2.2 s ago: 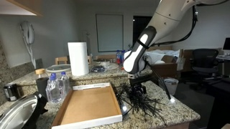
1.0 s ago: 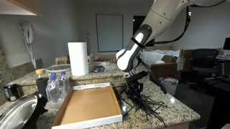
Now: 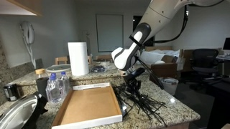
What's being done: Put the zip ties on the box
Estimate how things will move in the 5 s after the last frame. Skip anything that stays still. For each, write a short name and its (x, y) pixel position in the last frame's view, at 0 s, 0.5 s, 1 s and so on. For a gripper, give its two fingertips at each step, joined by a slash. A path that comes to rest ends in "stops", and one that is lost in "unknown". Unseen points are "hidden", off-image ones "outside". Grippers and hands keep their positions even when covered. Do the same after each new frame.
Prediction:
bundle of black zip ties: (132, 93) (129, 84) (126, 78) (120, 74) (110, 72) (99, 78) (88, 92) (80, 103) (80, 106) (81, 103) (81, 103)
gripper: (139, 95)/(138, 96) (136, 87)/(134, 87) (132, 80)/(131, 81) (128, 78)/(127, 78) (117, 75)/(115, 75) (102, 78)/(101, 78) (85, 94)/(83, 94) (81, 97)/(79, 97) (84, 107)/(75, 106) (86, 97)/(74, 93) (101, 91)/(87, 88)

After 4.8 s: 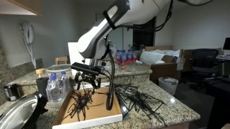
gripper: (93, 94)/(79, 90) (117, 83)/(103, 84) (136, 78)/(124, 80) (143, 80)/(131, 83) (142, 86)/(132, 88) (140, 92)/(129, 95) (139, 96)/(128, 99) (137, 96)/(127, 100) (135, 98)/(130, 100) (135, 98)/(130, 100) (136, 96)/(125, 100)

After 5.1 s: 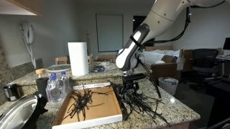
gripper: (135, 96)/(125, 99) (136, 96)/(125, 99) (139, 99)/(128, 102) (138, 100)/(128, 103) (135, 102)/(131, 103) (134, 102)/(133, 102) (133, 101)/(132, 102) (133, 100)/(131, 101) (133, 100)/(132, 101) (136, 99)/(130, 100) (137, 100)/(130, 103)

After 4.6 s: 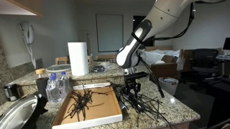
small bundle of black zip ties: (135, 101) (135, 101) (134, 101) (133, 100) (130, 94) (127, 88) (120, 78) (102, 78) (90, 90) (91, 96) (91, 98)
gripper: (136, 98)/(130, 100) (137, 101)/(131, 103) (133, 101)/(132, 102) (134, 100)/(132, 101) (129, 91)/(128, 91) (125, 84)/(123, 84) (117, 75)/(116, 75) (98, 71)/(96, 72) (89, 83)/(87, 84) (86, 80)/(78, 83) (96, 73)/(82, 77)

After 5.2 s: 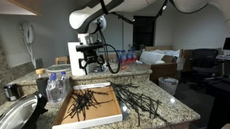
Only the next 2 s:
gripper: (101, 71)/(88, 74) (110, 75)/(96, 77) (128, 78)/(114, 79) (145, 81)/(132, 85) (145, 81)/(132, 85)

